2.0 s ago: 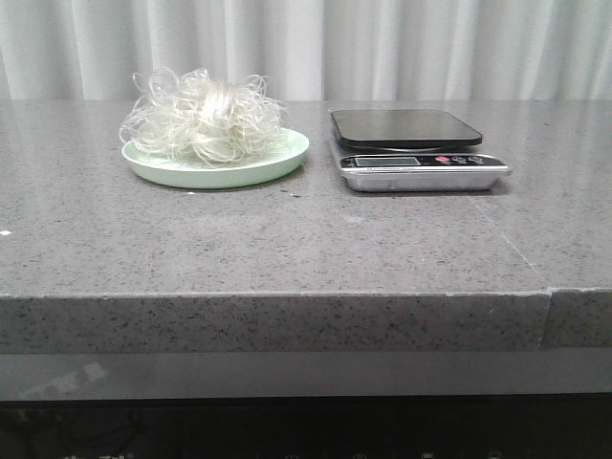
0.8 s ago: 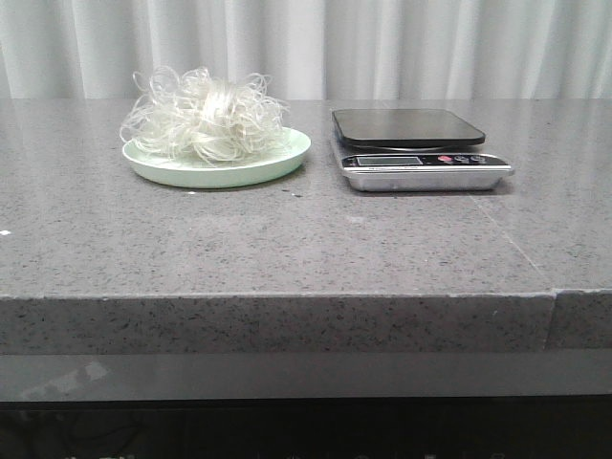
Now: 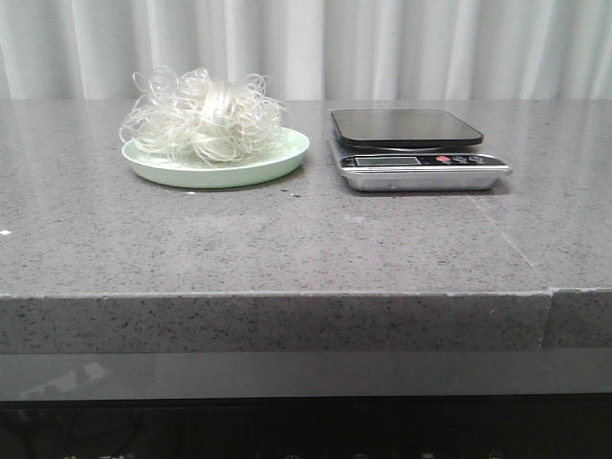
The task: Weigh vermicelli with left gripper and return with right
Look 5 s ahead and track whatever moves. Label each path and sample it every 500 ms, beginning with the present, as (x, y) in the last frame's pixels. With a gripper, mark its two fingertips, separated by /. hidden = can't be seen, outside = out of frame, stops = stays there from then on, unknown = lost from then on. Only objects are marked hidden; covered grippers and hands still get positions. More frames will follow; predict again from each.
white vermicelli bundle: (204, 120) (204, 120) (204, 120) (204, 120) (204, 121) (203, 121) (202, 121) (196, 121) (188, 121) (184, 120) hidden
pale green plate: (215, 158) (215, 158) (215, 158) (215, 158) (215, 158) (215, 158) (215, 158) (210, 156) (203, 155) stops
left gripper: outside outside outside outside (68, 24)/(143, 31) (135, 69)/(213, 78) (173, 94)/(251, 104) (180, 94)/(231, 102) (179, 89)/(210, 93) (176, 83)/(199, 86) outside

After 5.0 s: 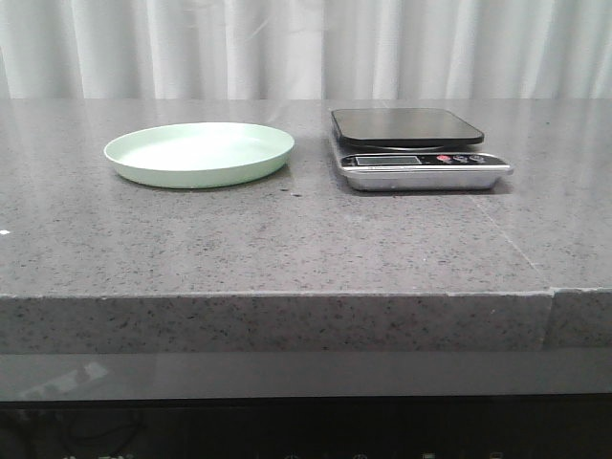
white vermicelli bundle: hidden (420, 87) (411, 89) (409, 90) (409, 90) (409, 90) (409, 90) (409, 90) (409, 94) (407, 96) (348, 36)
right gripper: outside outside outside outside outside outside outside (456, 11)/(522, 22) (403, 57)/(465, 57) (406, 68)/(445, 65) outside

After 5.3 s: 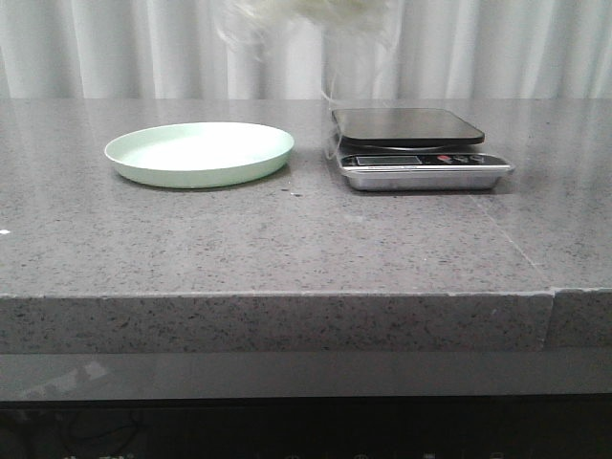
white vermicelli bundle: (314, 0) (194, 38) (188, 101) (198, 126) stops
right gripper: outside (179, 32)/(212, 32) (167, 55)/(219, 54) outside outside outside outside outside outside outside outside

